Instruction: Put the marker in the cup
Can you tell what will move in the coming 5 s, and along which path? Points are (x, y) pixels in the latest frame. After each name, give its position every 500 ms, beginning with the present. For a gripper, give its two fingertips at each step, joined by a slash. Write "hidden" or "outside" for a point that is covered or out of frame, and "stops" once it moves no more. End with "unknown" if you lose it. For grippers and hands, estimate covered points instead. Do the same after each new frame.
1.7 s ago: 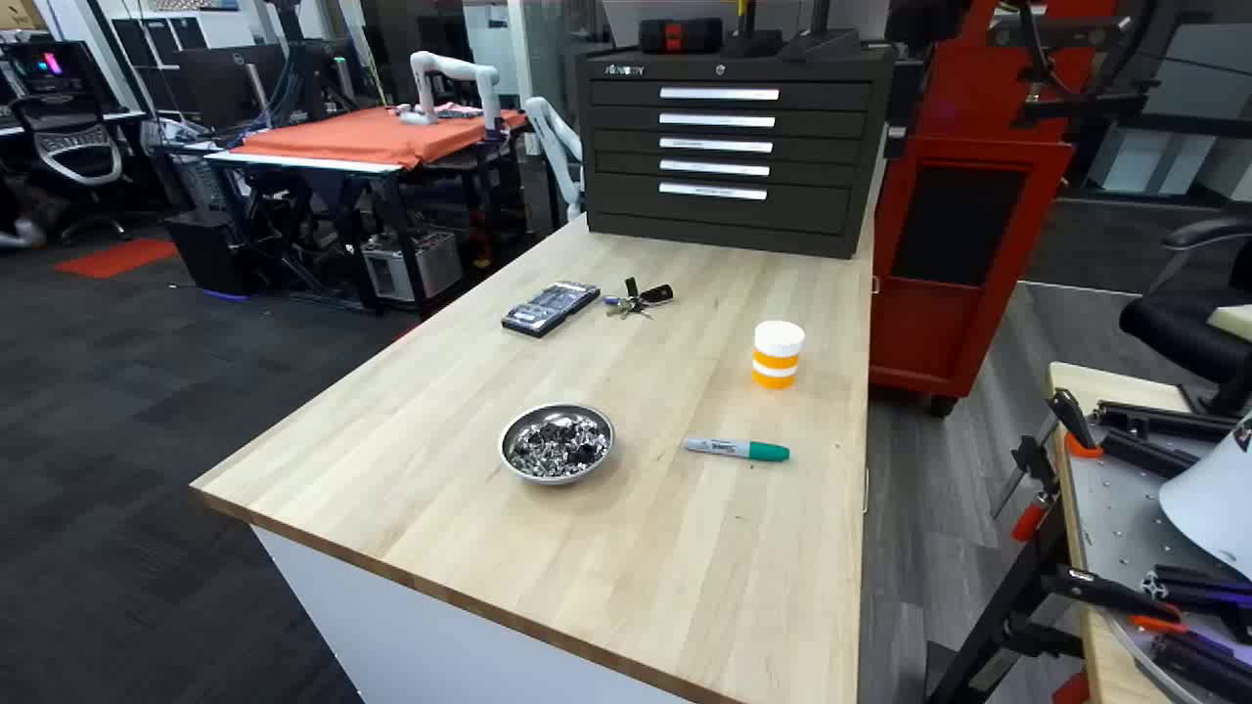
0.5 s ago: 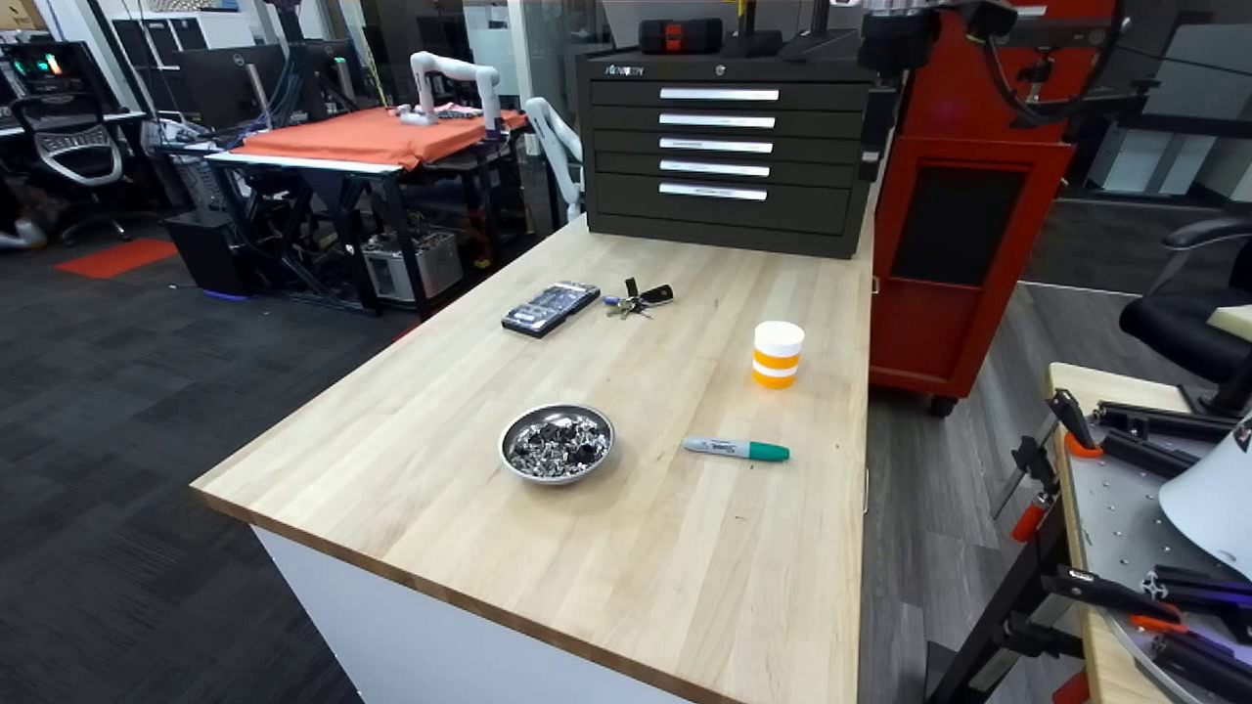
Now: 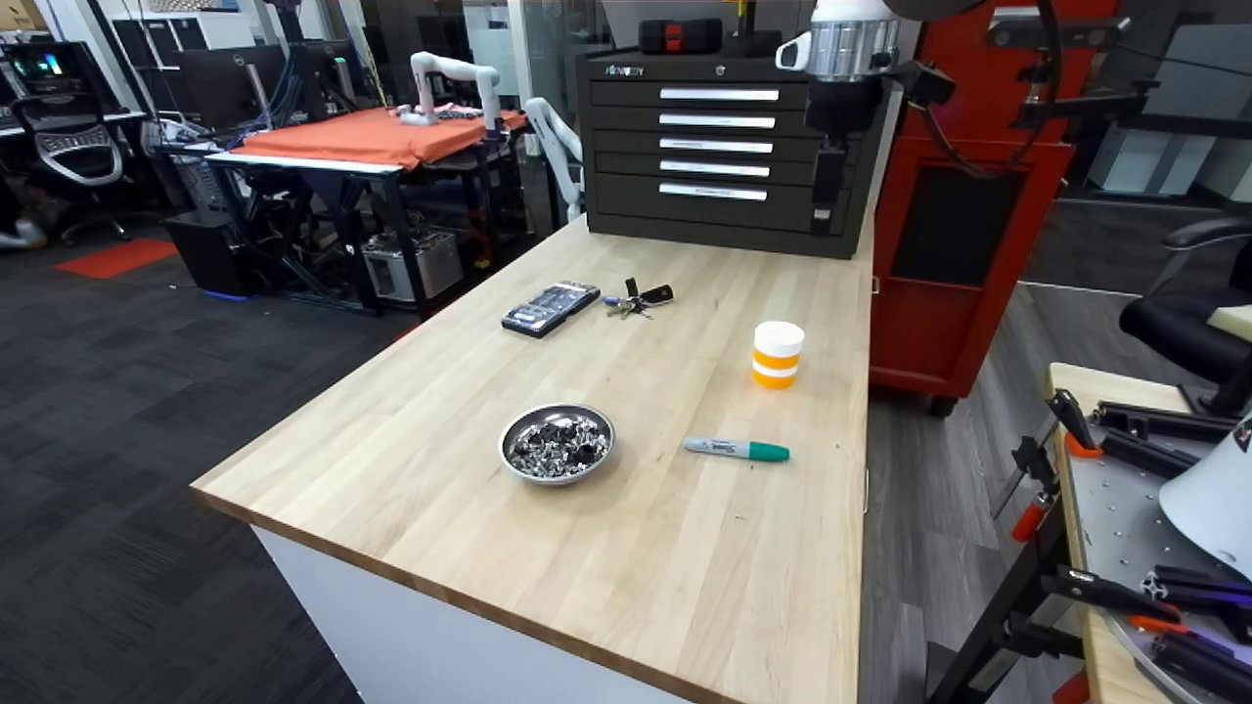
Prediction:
gripper: (822, 212)/(818, 235) (802, 245)/(802, 268) (790, 266)/(789, 292) (781, 282)/(777, 310) (781, 283)/(779, 312) (794, 301)/(796, 334) (794, 333)/(801, 371) (788, 358)/(795, 399) (788, 360)/(795, 401) (789, 369)/(794, 410) (775, 392)/(779, 433)

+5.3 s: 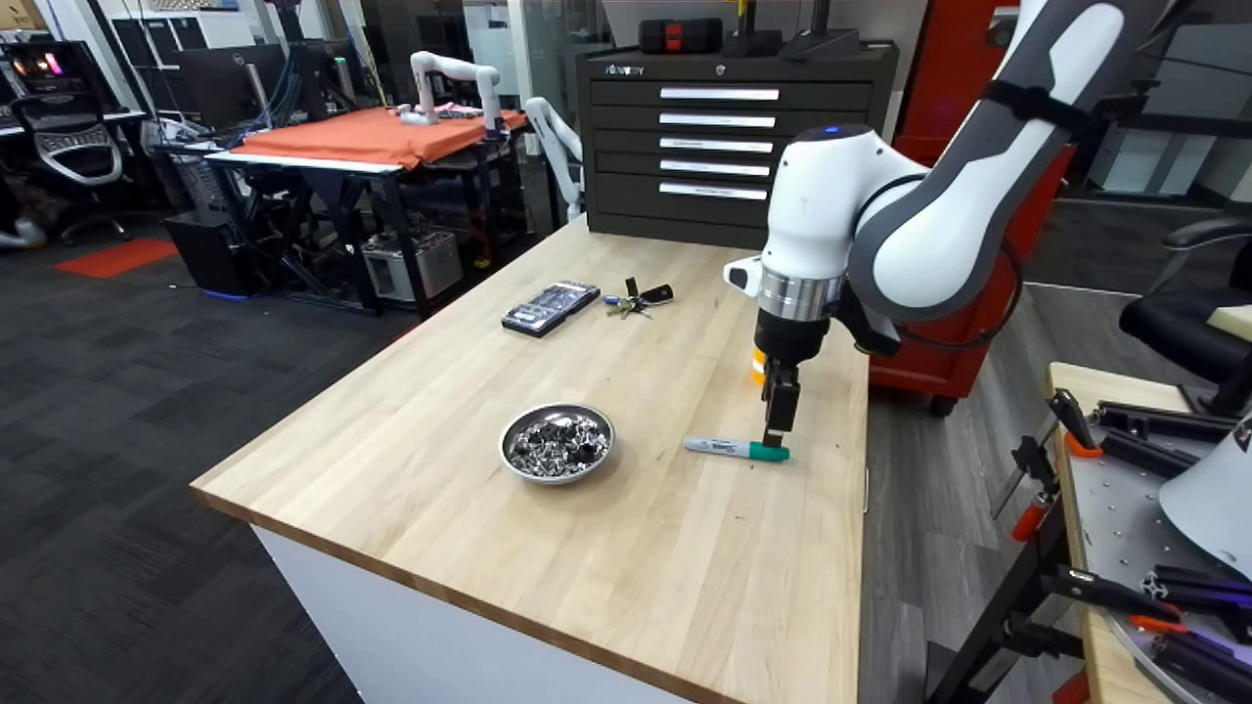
gray marker with green cap: (736, 450) (736, 450) (736, 450) (736, 450) (736, 450) (735, 446) (733, 429) (746, 375) (768, 328) (800, 303) (828, 294)
gripper: (767, 400)/(770, 442) (756, 416)/(758, 457) (757, 417)/(759, 459) (762, 427)/(765, 467) (760, 441)/(760, 463) (754, 448)/(754, 457) (752, 435)/(753, 443) (763, 383)/(764, 390) (788, 325)/(790, 331) (821, 300)/(824, 306) (846, 288)/(849, 293)

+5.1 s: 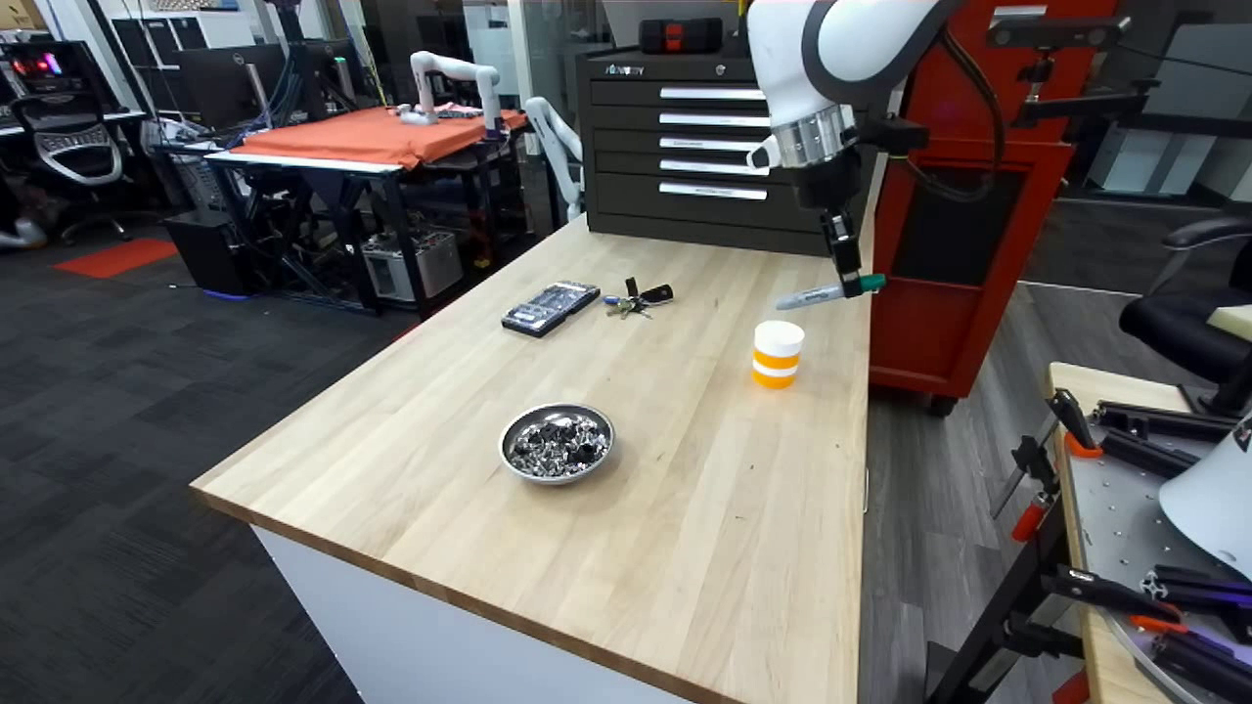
gray marker with green cap: (831, 293) (844, 291) (847, 292) (841, 292) (825, 289) (816, 295) (811, 304) (806, 314) (797, 328) (790, 338) (790, 338)
gripper: (849, 288)/(852, 293) (864, 284)/(866, 289) (866, 288)/(868, 293) (861, 284)/(863, 288) (838, 279)/(840, 284) (832, 282)/(834, 286) (822, 290)/(824, 294) (818, 301)/(821, 305) (815, 309)/(818, 313) (799, 299)/(808, 310) (776, 284)/(787, 299)

